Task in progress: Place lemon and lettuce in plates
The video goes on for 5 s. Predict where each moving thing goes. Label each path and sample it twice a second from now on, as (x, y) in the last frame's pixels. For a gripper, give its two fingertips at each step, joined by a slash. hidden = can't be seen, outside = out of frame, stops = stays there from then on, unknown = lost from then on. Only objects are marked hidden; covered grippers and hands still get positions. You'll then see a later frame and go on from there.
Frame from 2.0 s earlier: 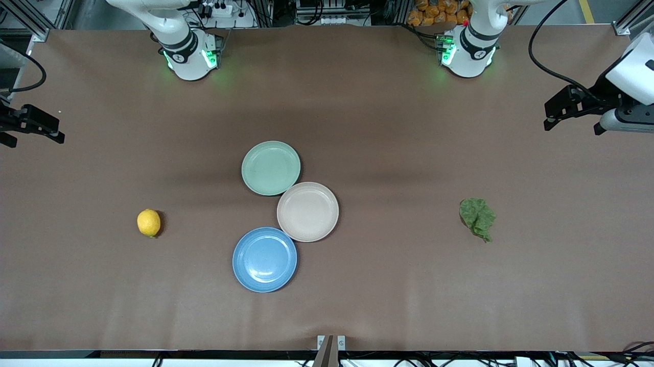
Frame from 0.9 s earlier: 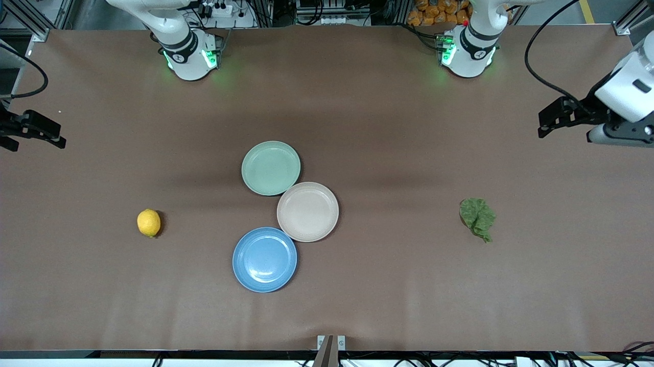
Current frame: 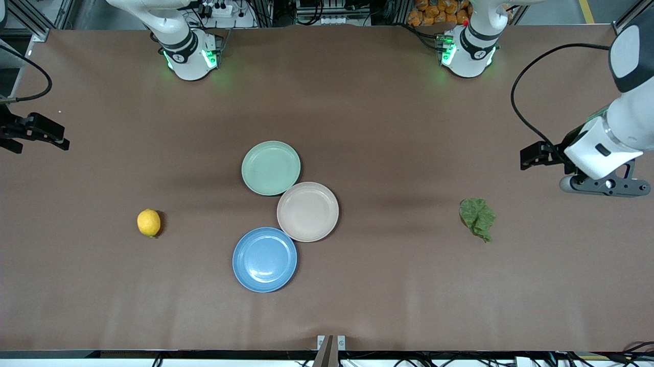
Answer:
robot's left gripper: (523, 167)/(563, 171) (506, 190)/(544, 194) (495, 205)/(530, 209) (481, 217)/(514, 220) (472, 223)/(502, 227) (466, 222)/(495, 226) (461, 221)/(489, 225) (462, 220)/(489, 226) (466, 222)/(494, 229) (464, 222)/(491, 229) (467, 224)/(484, 228)
robot's right gripper: (23, 149)/(66, 146) (28, 150)/(70, 147) (41, 159)/(82, 155) (62, 171)/(99, 168) (82, 181)/(116, 178) (100, 194)/(132, 192) (112, 206)/(142, 204) (124, 215)/(152, 214) (133, 222)/(160, 220) (138, 224)/(163, 223) (150, 226)/(166, 226)

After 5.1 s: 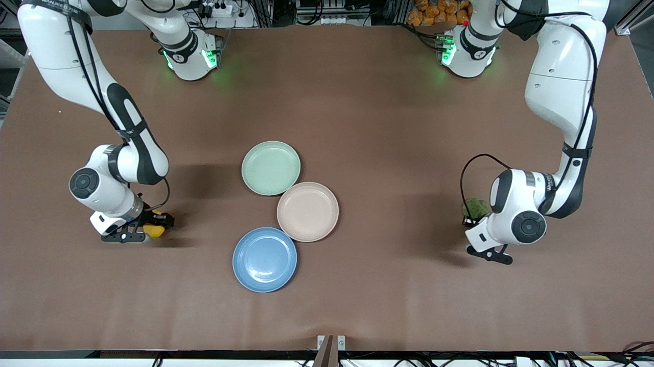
yellow lemon: (154, 225) (151, 226) (158, 226) (187, 227) (218, 234) (241, 244) (254, 251) (256, 252) stops
green lettuce leaf: (477, 217) (477, 218) (476, 215) (466, 206) (447, 199) (425, 193) (398, 187) (376, 187) (355, 187) (336, 189) (323, 195)
robot's left gripper: (469, 225)/(483, 228) (475, 228)/(476, 228) (477, 229)/(479, 229) (466, 217)/(467, 218) (448, 212)/(449, 213) (426, 206)/(428, 206) (402, 199)/(404, 199) (382, 200)/(383, 200) (359, 198)/(360, 198) (342, 198)/(343, 198) (329, 202)/(331, 202)
robot's right gripper: (151, 227)/(167, 227) (144, 228)/(161, 227) (153, 227)/(171, 226) (182, 230)/(199, 228) (218, 236)/(235, 232) (239, 248)/(256, 245) (252, 255)/(268, 252) (253, 257)/(269, 254) (248, 258)/(273, 254) (246, 259)/(272, 256) (220, 260)/(248, 257)

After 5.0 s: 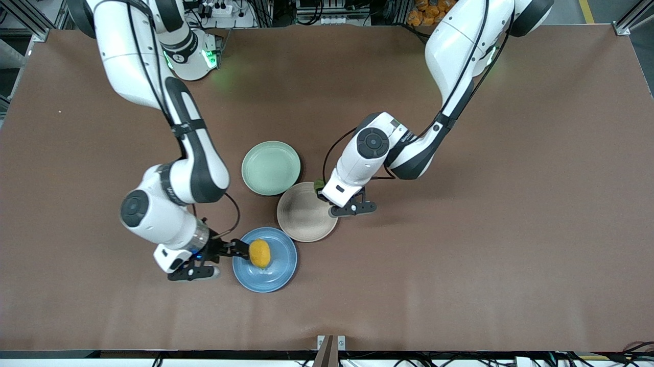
green lettuce leaf: (323, 195) (313, 199) (310, 202) (312, 206) stops
robot's left gripper: (329, 202)/(331, 202) (316, 205)/(318, 205) (310, 208)/(312, 208) (300, 209)/(321, 207) (308, 213)/(334, 209) (332, 214)/(360, 210) (369, 222)/(399, 217) (393, 224)/(422, 218) (423, 222)/(453, 215) (460, 212)/(489, 202) (465, 187)/(495, 180)
robot's right gripper: (220, 260)/(247, 257) (166, 256)/(195, 249) (126, 241)/(156, 233) (109, 226)/(139, 219) (99, 208)/(130, 203) (92, 197)/(124, 193) (84, 186)/(118, 184) (53, 174)/(91, 171) (33, 165)/(74, 162) (19, 153)/(64, 150) outside/(46, 136)

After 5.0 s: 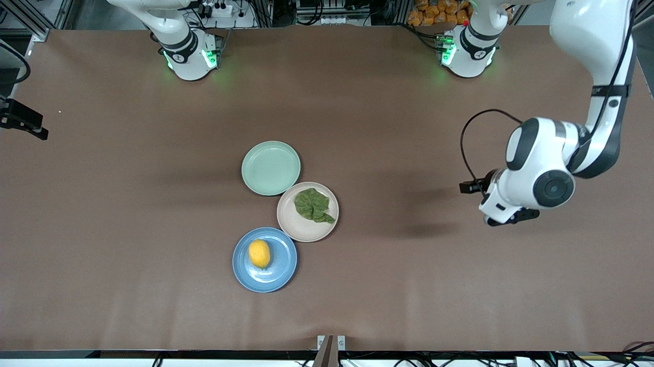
robot's left gripper: (465, 186)/(495, 180) (468, 158)/(497, 153) (472, 147)/(502, 144) (494, 163)/(530, 160) (514, 139)/(555, 138) (524, 130)/(569, 132) stops

